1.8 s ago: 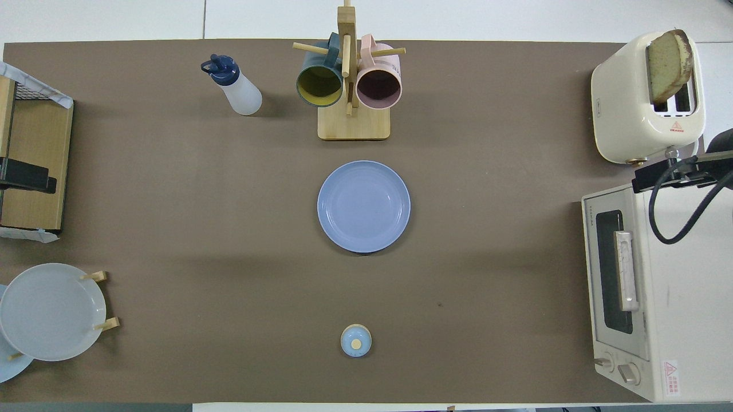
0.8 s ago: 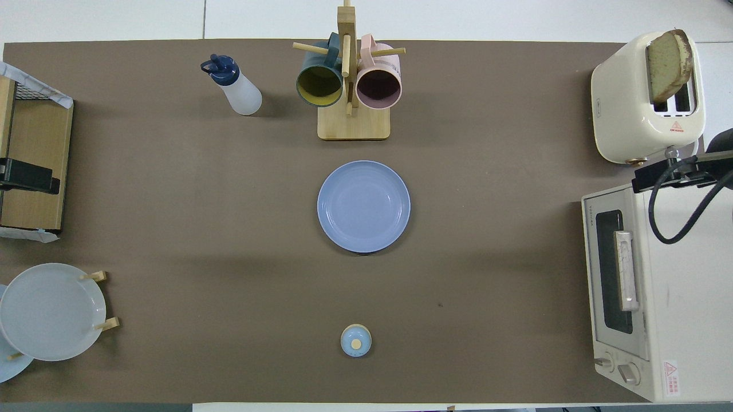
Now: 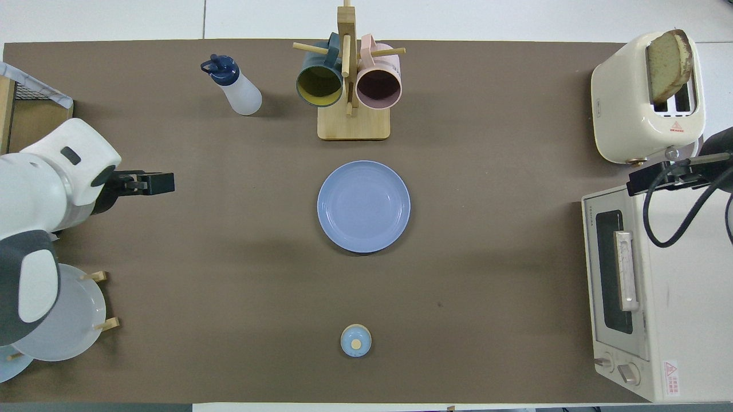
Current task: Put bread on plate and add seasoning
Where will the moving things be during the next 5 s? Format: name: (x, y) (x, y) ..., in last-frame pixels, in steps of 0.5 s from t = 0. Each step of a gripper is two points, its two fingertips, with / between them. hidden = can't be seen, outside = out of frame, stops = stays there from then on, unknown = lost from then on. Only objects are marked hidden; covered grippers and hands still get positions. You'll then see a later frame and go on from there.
slice of bread: (668, 69) (668, 69) (668, 69) (668, 69) (668, 69) (668, 69) (638, 80) (531, 148) (448, 200) (390, 206) (353, 208)
white squeeze bottle with blue cap: (235, 87) (235, 87) (235, 87) (235, 87) (235, 87) (235, 87) (235, 81) (231, 76) (228, 74) (224, 72) (220, 67)
robot's left gripper: (165, 176)/(111, 175) (228, 162)/(182, 158) (252, 145)/(210, 140) (248, 128)/(209, 129) (258, 103)/(217, 103) (253, 89)/(212, 89) (261, 85)/(222, 87) (252, 75)/(213, 78) (248, 74)/(225, 76) (244, 71)/(225, 73) (239, 65)/(219, 66)
robot's right gripper: (691, 181)/(632, 188) (671, 173)/(612, 183) (701, 107)/(643, 126) (719, 41)/(661, 64) (712, 36)/(658, 58) (674, 44)/(660, 51) (672, 41)/(667, 45) (531, 116)/(526, 119) (434, 184)/(430, 185) (372, 188)/(368, 189) (351, 192)/(347, 193)

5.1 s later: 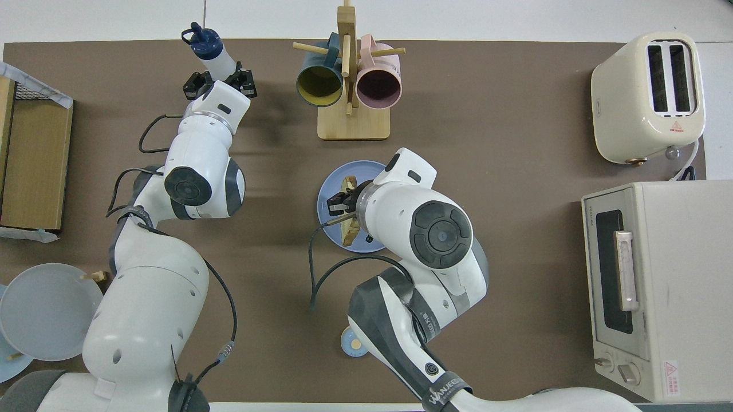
slice of bread: (349, 209) (356, 217) (363, 221) (370, 220) stops
white squeeze bottle with blue cap: (219, 65) (211, 61) (175, 57) (131, 81) (152, 141) (241, 203) (248, 218) (261, 231) stops
robot's left gripper: (238, 62)/(217, 63) (222, 66)/(200, 64) (169, 84)/(146, 74) (145, 123)/(126, 106) (189, 177)/(177, 156) (244, 225)/(238, 201) (265, 254)/(260, 231) stops
robot's right gripper: (353, 192)/(349, 193) (373, 202)/(369, 203) (393, 200)/(369, 205) (414, 174)/(368, 181) (388, 176)/(342, 174) (356, 184)/(317, 174) (305, 198)/(275, 191) (303, 195)/(283, 190) (297, 202)/(278, 197) stops

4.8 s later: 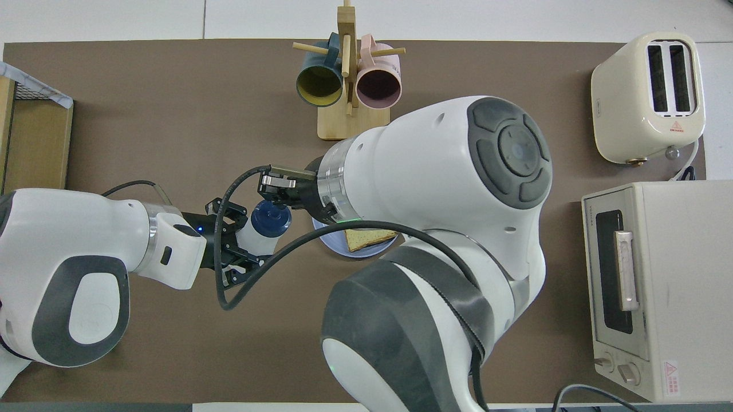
white squeeze bottle with blue cap: (259, 232) (258, 233) (258, 233) (260, 233) (261, 233) (250, 221) (258, 201) (270, 201) (275, 215) (277, 224) (278, 226)
robot's left gripper: (270, 255)/(264, 231) (269, 255)/(263, 232) (269, 255)/(263, 231) (270, 255)/(264, 232) (270, 257)/(264, 234) (252, 249)/(246, 226) (241, 219)/(232, 196) (260, 224)/(253, 201) (264, 234)/(260, 212) (248, 240)/(245, 216) (255, 240)/(251, 217)
robot's right gripper: (294, 201)/(278, 198) (285, 203)/(278, 201) (286, 201)/(280, 200) (303, 175)/(300, 173) (360, 175)/(326, 164) (573, 151)/(516, 151) (641, 178)/(582, 184) (654, 191)/(596, 198) (673, 179)/(614, 187) (679, 180)/(620, 186) (680, 182)/(621, 185)

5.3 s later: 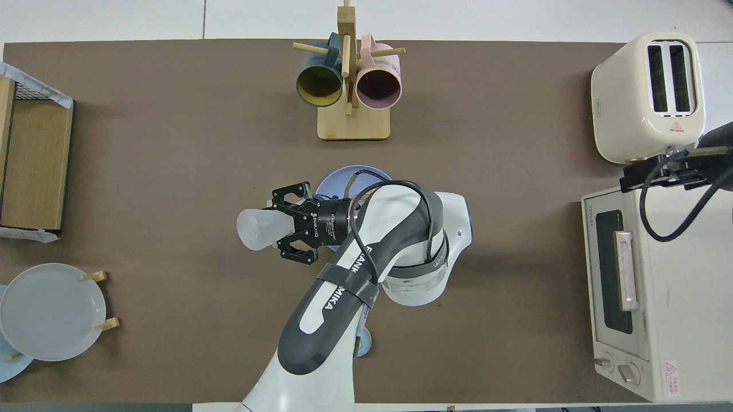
white squeeze bottle with blue cap: (281, 223) (288, 220) (288, 210) (299, 211) (292, 202) (286, 198) (304, 213) hidden (210, 93) (186, 74) (190, 80)
robot's left gripper: (259, 236)/(256, 212) (270, 231)/(271, 207) (254, 208)/(256, 184) (288, 224)/(292, 201) (257, 198)/(260, 175) (276, 209)/(280, 186) (269, 213)/(270, 189) (215, 179)/(200, 155) (201, 128)/(175, 113) (207, 92)/(180, 88) (221, 90)/(198, 87)

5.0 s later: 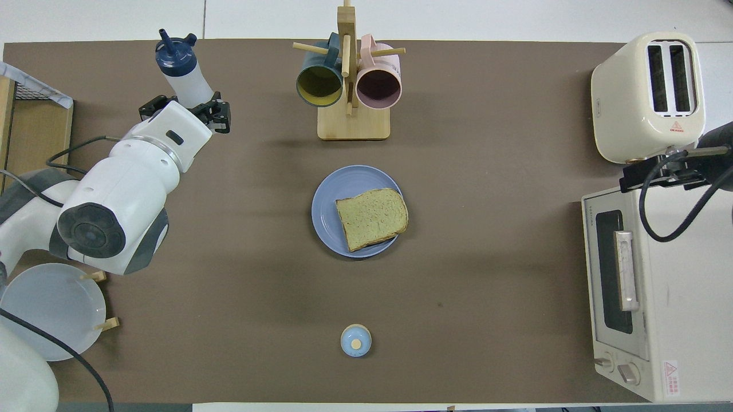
white squeeze bottle with blue cap: (189, 80) (210, 84) (225, 79) (231, 81) (233, 86) (235, 95) (236, 102) stops
robot's left gripper: (220, 90)/(197, 87) (236, 89)/(216, 89) (249, 83)/(229, 82) (252, 86)/(233, 85) (253, 93)/(236, 91) (258, 104)/(228, 101) (259, 111)/(226, 108) (246, 125)/(207, 124) (291, 151)/(250, 147) (263, 150)/(215, 150) (176, 157)/(119, 151)

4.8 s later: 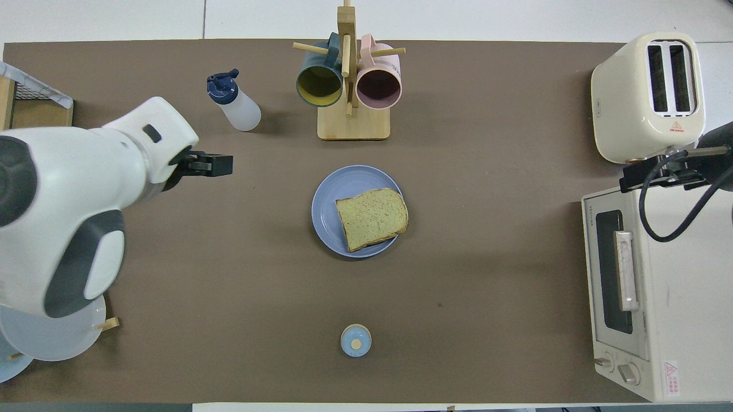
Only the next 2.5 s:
robot's left gripper: (223, 158)/(169, 155) (100, 175)/(42, 163) (75, 184)/(17, 173) (58, 186)/outside (51, 179)/outside (63, 180)/(3, 177)

